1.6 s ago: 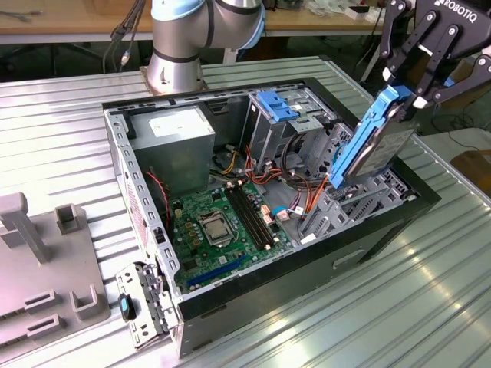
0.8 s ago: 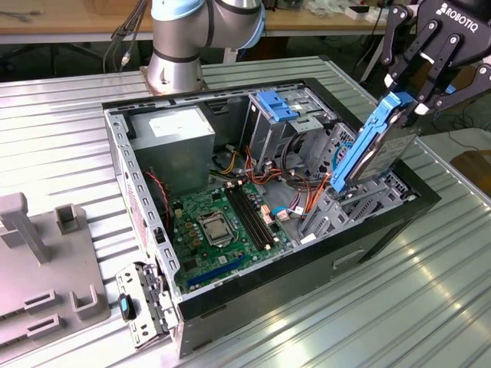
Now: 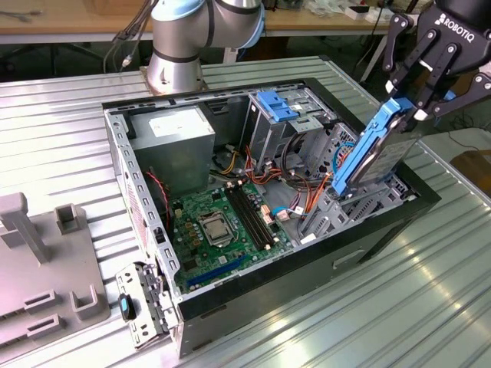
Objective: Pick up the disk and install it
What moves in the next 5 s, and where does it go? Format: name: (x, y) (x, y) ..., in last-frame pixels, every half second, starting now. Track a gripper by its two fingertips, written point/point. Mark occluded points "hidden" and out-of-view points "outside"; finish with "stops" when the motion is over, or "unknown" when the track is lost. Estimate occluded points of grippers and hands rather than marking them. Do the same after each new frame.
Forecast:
hard disk in blue caddy: (393, 143) (390, 147) (388, 150) (387, 151) (386, 152) (385, 154) (384, 155) (384, 155) (383, 156) stops
gripper: (391, 112)/(406, 126) (389, 115)/(404, 129) (386, 121)/(400, 135) (384, 123)/(399, 137) (384, 124)/(398, 138) (382, 126)/(396, 140) (382, 126)/(396, 140) (382, 126)/(396, 141) (381, 128)/(395, 142) (380, 129)/(394, 143) (379, 131)/(393, 145)

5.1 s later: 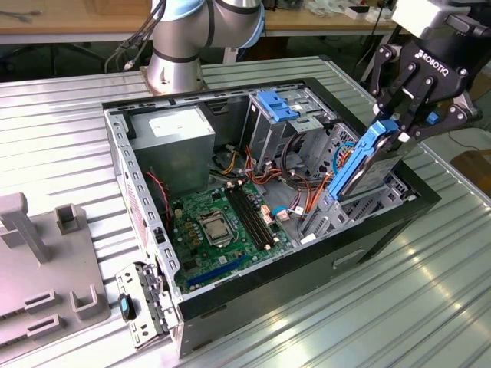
hard disk in blue caddy: (381, 159) (380, 161) (378, 162) (377, 164) (376, 165) (375, 166) (374, 167) (372, 169) (371, 171) stops
gripper: (379, 131)/(393, 145) (378, 133)/(392, 147) (377, 134)/(390, 148) (376, 136)/(389, 150) (375, 137)/(388, 151) (374, 139)/(387, 153) (373, 140)/(386, 154) (372, 141)/(385, 155) (371, 143)/(384, 157) (370, 145)/(383, 159) (369, 146)/(382, 160)

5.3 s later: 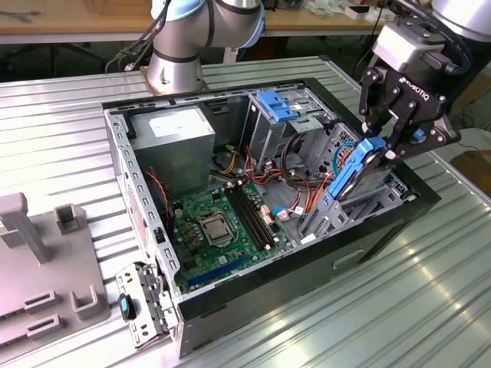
hard disk in blue caddy: (369, 174) (368, 175) (368, 176) (367, 177) (366, 178) (365, 179) (364, 180) (363, 181) stops
gripper: (368, 147)/(381, 161) (368, 148)/(380, 162) (367, 149)/(380, 163) (366, 150)/(379, 164) (366, 151)/(378, 165) (365, 153)/(377, 166) (364, 154)/(376, 167) (363, 155)/(375, 169) (362, 156)/(374, 170) stops

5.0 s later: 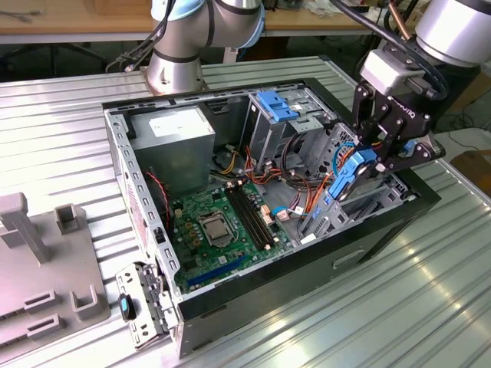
hard disk in blue caddy: (361, 184) (359, 185) (355, 191) (346, 202) (337, 212) stops
gripper: (360, 159)/(372, 172) (360, 160)/(372, 173) (359, 161)/(370, 175) (358, 162)/(370, 176) (357, 161)/(371, 177) (357, 160)/(371, 177) (364, 169)/(364, 169) (368, 168)/(368, 168) (374, 167)/(374, 167) stops

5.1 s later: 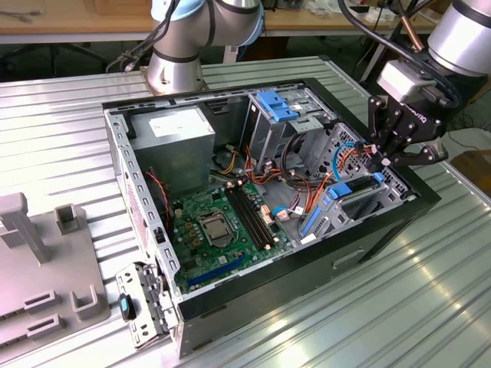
gripper: (379, 166)/(379, 166) (388, 163)/(388, 163) (389, 162)/(390, 162) (389, 162)/(390, 162) (391, 161)/(392, 161) stops

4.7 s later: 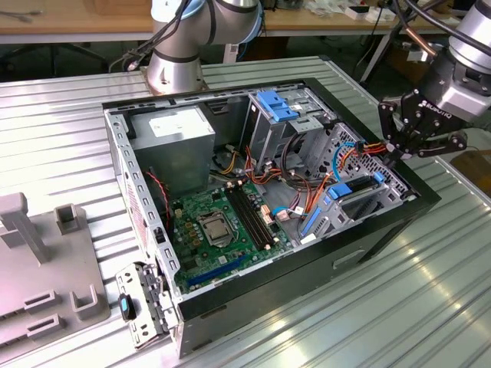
gripper: (391, 159)/(392, 159) (393, 158)/(393, 158) (393, 151)/(393, 151) (394, 150)/(394, 150) (394, 150)/(395, 150) (399, 148)/(399, 149) (400, 148)/(401, 148) (400, 148)/(400, 148) (400, 147)/(400, 147) (394, 139)/(395, 139) (393, 137)/(394, 137)

